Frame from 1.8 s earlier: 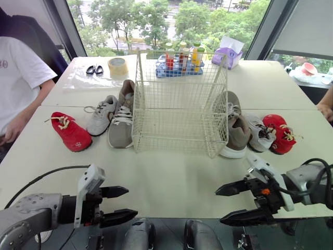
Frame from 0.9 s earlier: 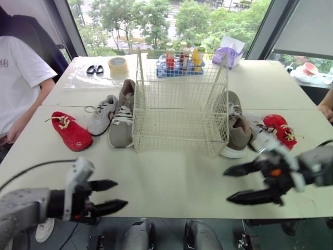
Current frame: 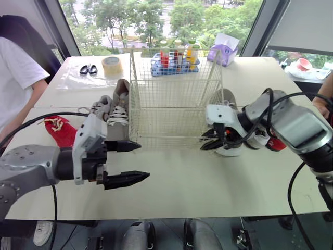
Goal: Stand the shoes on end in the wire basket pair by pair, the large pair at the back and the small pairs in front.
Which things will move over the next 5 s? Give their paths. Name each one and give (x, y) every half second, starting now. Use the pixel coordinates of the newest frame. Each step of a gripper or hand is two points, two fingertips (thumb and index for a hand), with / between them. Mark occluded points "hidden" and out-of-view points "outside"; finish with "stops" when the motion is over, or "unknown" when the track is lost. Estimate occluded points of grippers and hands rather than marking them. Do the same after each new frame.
large brown sneaker: (227, 123) (225, 123) (225, 123) (224, 123) (225, 123) (225, 123) (217, 101) (198, 48) (175, 20) (155, 30) (138, 19)
left gripper: (142, 146)/(150, 174) (144, 144)/(153, 170) (153, 148)/(163, 171) (161, 152)/(173, 172) (165, 154)/(177, 172) (160, 153)/(173, 171) (142, 123)/(152, 140) (105, 51)/(109, 65) (93, 10)/(92, 22) (114, 16)/(111, 24) (104, 12)/(104, 19)
right gripper: (201, 136)/(200, 148) (196, 134)/(196, 139) (222, 129)/(213, 132) (249, 124)/(230, 126) (255, 122)/(233, 124) (240, 125)/(226, 126) (234, 100)/(228, 102) (226, 38)/(220, 43) (212, 6)/(207, 15) (195, 16)/(190, 29) (218, 17)/(210, 22)
hand on the right: (320, 110)/(327, 118) (318, 111)/(326, 122) (319, 113)/(327, 124) (319, 115)/(328, 126) (321, 118)/(330, 128) (323, 119)/(332, 129) outside outside outside outside outside

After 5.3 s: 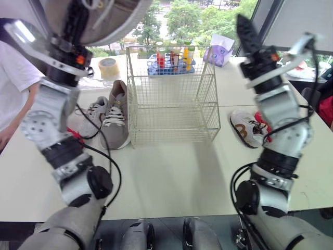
large brown sneaker: (107, 3) (152, 11) (159, 13) (175, 16) (203, 21) (205, 34) (204, 45) (204, 56) (203, 64) (204, 64) (209, 64)
left gripper: (83, 0)/(89, 6) (121, 20)/(125, 27) (134, 34)/(134, 39) (136, 57)/(139, 61) (118, 92)/(136, 99) (122, 108)/(143, 118) (123, 110)/(143, 120) (122, 110)/(141, 119) (125, 111)/(144, 120) (90, 85)/(111, 90) (114, 91)/(119, 95)
right gripper: (246, 19)/(238, 14) (194, 0)/(184, 1) (196, 0)/(186, 0) (203, 0)/(194, 1) (218, 0)/(211, 2) (213, 20)/(205, 29) (212, 31)/(205, 45) (214, 39)/(208, 57) (225, 48)/(212, 69) (273, 41)/(261, 63) (220, 89)/(214, 116)

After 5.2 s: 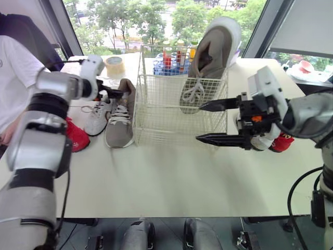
large brown sneaker: (211, 65) (212, 65) (215, 64) (218, 64) (217, 64) (216, 64) (216, 65) (214, 66) (212, 67) (211, 68) (208, 67)
large brown sneaker: (121, 115) (122, 112) (132, 64) (150, 5) (170, 27) (165, 48) (163, 58) (162, 62) (161, 63) (160, 64) (157, 64)
small white sneaker: (255, 131) (256, 131) (258, 132) (260, 133) (259, 133) (258, 132) (258, 132) (257, 132) (256, 132) (255, 131) (272, 92)
small white sneaker: (99, 116) (100, 115) (103, 114) (106, 112) (105, 112) (102, 113) (103, 113) (104, 114) stops
left gripper: (124, 93)/(122, 97) (127, 97)/(124, 102) outside outside (154, 9)/(167, 8) (148, 30)/(170, 44) (124, 53)/(150, 68) (125, 88)/(147, 101) (148, 128)/(165, 143) (155, 143)/(171, 158) (142, 124)/(156, 136)
right gripper: (199, 108)/(195, 137) (201, 104)/(194, 132) (209, 94)/(201, 120) (219, 82)/(211, 106) (225, 79)/(215, 103) (226, 79)/(214, 101) (250, 77)/(232, 89) (268, 95)/(246, 101) (271, 127)/(248, 132) (269, 139)/(248, 142) (278, 103)/(260, 107)

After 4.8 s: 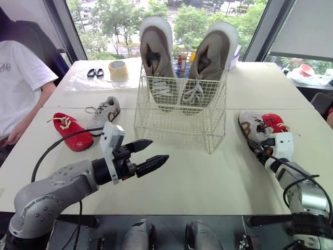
large brown sneaker: (159, 64) (153, 63) stops
small white sneaker: (254, 130) (298, 35) hidden (168, 11) (166, 11) (163, 14) (152, 13) (143, 0) hidden (164, 0) hidden
small white sneaker: (104, 116) hidden (98, 117) stops
small red shoe: (276, 133) (272, 130) stops
left gripper: (153, 141)/(170, 156) (125, 99)/(135, 107) (100, 0)/(102, 10) (112, 0)/(119, 7) (113, 0)/(118, 6) (117, 0)/(120, 7) (119, 1)/(122, 10) (108, 0)/(114, 3) (116, 0)/(123, 1) (129, 0)/(136, 3) (119, 0)/(126, 1)
right gripper: (265, 137)/(248, 140) (298, 52)/(279, 56) (240, 0)/(228, 0) (211, 3)/(190, 44) (207, 5)/(190, 43) (202, 11)/(189, 46) (200, 18)/(186, 55) (216, 10)/(197, 39) (233, 0)/(217, 0) (227, 0)/(213, 0) (222, 0)/(208, 0)

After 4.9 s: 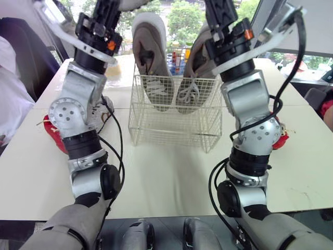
large brown sneaker: (206, 65) (206, 65) (205, 65) (206, 65) (208, 65) (209, 65) (209, 65) (211, 65) (210, 64) (212, 64) (212, 65)
small white sneaker: hidden (169, 2) (165, 6) (176, 28) (197, 64) (208, 89) (206, 99) (207, 103) stops
small white sneaker: (97, 117) (97, 117) (97, 117) (97, 116) (98, 116) (98, 116) (99, 116) (100, 116) (97, 116) (100, 115) (130, 76)
small red shoe: (272, 130) (272, 130) (272, 130) (272, 130) (273, 130) (274, 131) (275, 131) (277, 132) stops
left gripper: (112, 0)/(121, 0) (146, 0)/(148, 7) (146, 11)/(148, 19) (142, 41)/(148, 48) (135, 83)/(149, 89) (125, 107)/(144, 112) (112, 106)/(130, 111) (73, 69)/(95, 78) (87, 89)/(104, 97) (103, 108)/(99, 115) (122, 64)/(127, 67)
right gripper: (221, 0)/(207, 0) (225, 0)/(211, 0) (220, 0)/(208, 0) (216, 17)/(209, 21) (214, 45)/(211, 55) (218, 59)/(215, 76) (228, 50)/(223, 76) (206, 87)/(210, 128) (185, 123)/(188, 159) (182, 118)/(181, 153) (194, 118)/(192, 148)

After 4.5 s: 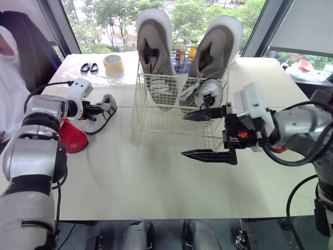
large brown sneaker: (212, 64) (212, 65) (212, 66) (213, 66) (213, 66) (214, 66) (213, 66) (212, 66) (214, 66) (213, 68) (206, 68)
small white sneaker: (100, 115) (130, 76) (160, 36) (181, 55) (182, 73) (181, 77) (179, 81) (181, 97) (181, 97) (181, 98) (176, 99)
left gripper: (103, 108)/(99, 115) (122, 64)/(127, 67) (142, 20)/(156, 19) (165, 59)/(179, 60) (168, 77)/(182, 81) (168, 78)/(183, 83) (164, 77)/(183, 86) (155, 82)/(173, 98) (143, 98)/(161, 111) (153, 137)/(165, 149) (157, 151)/(170, 167)
right gripper: (182, 118)/(181, 153) (194, 118)/(192, 148) (205, 118)/(204, 143) (216, 118)/(211, 141) (216, 114)/(208, 136) (213, 114)/(205, 136) (215, 115)/(207, 136) (213, 114)/(205, 134) (268, 115)/(250, 123) (308, 141)/(281, 140) (302, 155)/(274, 148)
hand on the left: outside outside outside outside outside (0, 135)/(1, 143) (0, 136)/(1, 144) (0, 136)/(1, 144) (0, 136)/(1, 144) (0, 138)/(1, 145) (0, 144)/(1, 151)

